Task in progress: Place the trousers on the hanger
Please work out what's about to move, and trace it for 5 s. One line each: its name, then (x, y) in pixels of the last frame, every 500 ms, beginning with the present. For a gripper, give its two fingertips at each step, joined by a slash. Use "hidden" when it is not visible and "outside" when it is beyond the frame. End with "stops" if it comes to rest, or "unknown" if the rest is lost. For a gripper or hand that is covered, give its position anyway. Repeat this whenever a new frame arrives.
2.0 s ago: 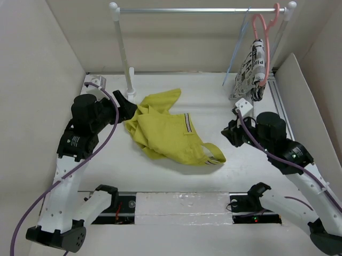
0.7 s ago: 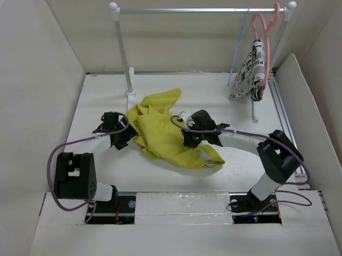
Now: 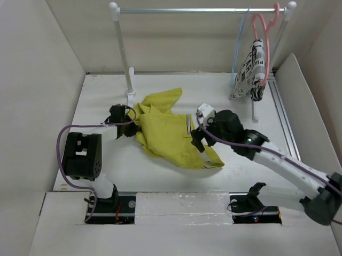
yellow-green trousers: (171, 133) (170, 132) (162, 117) (163, 120) (194, 146) (202, 146) stops
robot's left gripper: (140, 130)/(141, 129) (136, 134)/(137, 133) (123, 119)/(124, 118) (98, 76)/(100, 75) (128, 112)/(141, 107) (107, 143)/(120, 131) (118, 163)/(125, 145) (108, 127)/(109, 126) (108, 151)/(119, 134) (111, 149)/(114, 143) (99, 102)/(100, 101)
robot's right gripper: (192, 140)/(205, 128) (181, 138)/(193, 132) (179, 124)/(179, 124) (223, 101)/(223, 101) (256, 120)/(256, 120) (237, 128)/(237, 128) (206, 149)/(217, 141) (202, 161)/(213, 151) (163, 161)/(170, 147) (157, 155)/(157, 155) (177, 161)/(177, 161)

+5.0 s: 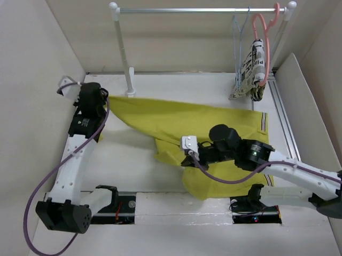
yellow-green trousers: (202, 143) (183, 140) (184, 155) (185, 157) (185, 157) (204, 148) (209, 145) stops
robot's left gripper: (96, 94)/(96, 93) (87, 60)/(88, 58) (95, 91)/(96, 90) (101, 94)/(102, 93) (106, 93)/(106, 92) (102, 95)/(103, 94) (104, 97)/(115, 90) (97, 120)/(103, 116) (111, 126)/(121, 123) (107, 124)/(114, 123) (109, 116)/(110, 116)
robot's right gripper: (180, 164)/(180, 164) (192, 163)/(192, 163) (203, 153)/(206, 143) (237, 124)/(252, 124) (238, 131)/(240, 131) (265, 123)/(265, 123) (268, 112)/(283, 119) (227, 134)/(228, 134) (207, 141)/(213, 136) (205, 141)/(211, 136) (206, 145)/(212, 140)

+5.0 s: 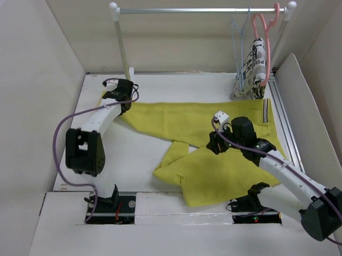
yellow-green trousers: (209, 146) (208, 145) (206, 144) (204, 143) (203, 142) (202, 139) (200, 137) stops
robot's left gripper: (109, 115)/(111, 115) (111, 98)/(113, 97) (99, 96)/(101, 95) (79, 107)/(89, 96) (105, 111)/(115, 102) (107, 116)/(117, 108) (161, 118)/(171, 117) (169, 149)/(180, 145) (178, 143)/(180, 141) (171, 146)/(177, 142) (179, 140)/(180, 140)
robot's right gripper: (206, 146)/(212, 141) (212, 148)/(218, 142) (212, 144)/(218, 139) (199, 142)/(199, 142) (163, 179)/(166, 162) (170, 154)/(170, 154) (230, 135)/(230, 135) (231, 129)/(231, 129) (229, 129)/(229, 129) (232, 129)/(232, 129) (233, 128)/(233, 128)

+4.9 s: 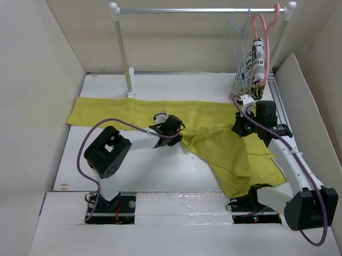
yellow-green trousers: (199, 136) (199, 136) (196, 138) (188, 142) (184, 147) (183, 148) (183, 148) (183, 148) (183, 148) (184, 147) (190, 141)
robot's left gripper: (179, 140)/(180, 139) (174, 143)/(175, 143) (148, 124)/(149, 123) (105, 128)/(106, 127) (79, 130)/(80, 129) (72, 145)/(74, 141) (114, 110)/(120, 104) (141, 130)/(148, 127) (139, 132)/(146, 129) (137, 133)/(146, 128) (128, 127)/(137, 122)
robot's right gripper: (233, 128)/(233, 128) (234, 128)/(234, 128) (223, 131)/(226, 129) (219, 138)/(233, 129) (227, 143)/(236, 138) (238, 135)/(241, 134) (250, 124)/(263, 128) (269, 110)/(280, 117) (262, 114)/(271, 119) (270, 115)/(270, 115) (283, 91)/(289, 96)

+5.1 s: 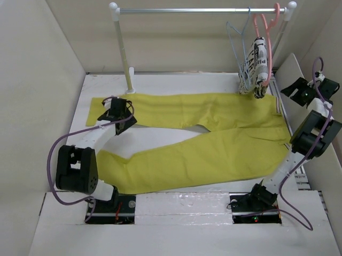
yellow-green trousers: (191, 140) (191, 140) (191, 140) (192, 138) (193, 133) (192, 133) (190, 133) (190, 133) (191, 133) (193, 133) (194, 133)
robot's left gripper: (123, 128)/(132, 122) (103, 139)/(111, 131) (100, 151)/(107, 143) (104, 151)/(105, 150) (99, 129)/(101, 127) (86, 133)/(94, 123) (71, 165)/(73, 156) (76, 159)/(76, 158) (77, 137)/(78, 136) (98, 124)/(98, 123) (99, 122)/(100, 121)
robot's right gripper: (282, 91)/(291, 97) (244, 115)/(250, 117) (218, 137)/(226, 136) (218, 139)/(226, 136) (219, 139)/(229, 135) (227, 141)/(227, 141) (219, 152)/(224, 148) (220, 151)/(226, 147) (238, 149)/(242, 149) (263, 153)/(272, 159) (263, 158)/(272, 166)

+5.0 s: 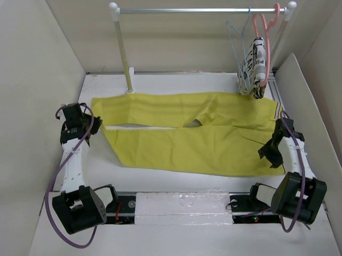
yellow-green trousers: (194, 133) (191, 133) (190, 133) (190, 133) (189, 133) (188, 134) stops
robot's left gripper: (100, 121)/(101, 120) (75, 148)/(77, 142) (82, 127)/(87, 116) (91, 129)/(97, 121) (92, 124)/(95, 120) (86, 126)/(86, 125) (81, 118)/(81, 117) (78, 114)/(81, 109) (69, 124)/(74, 114) (71, 167)/(73, 157) (74, 166)/(76, 159)
robot's right gripper: (263, 159)/(272, 167) (269, 136)/(280, 141) (240, 143)/(240, 143) (223, 150)/(227, 150) (218, 153)/(222, 153) (220, 153)/(225, 152) (219, 155)/(231, 153) (224, 153)/(238, 151) (227, 152)/(227, 152) (221, 156)/(226, 153) (221, 155)/(227, 152)

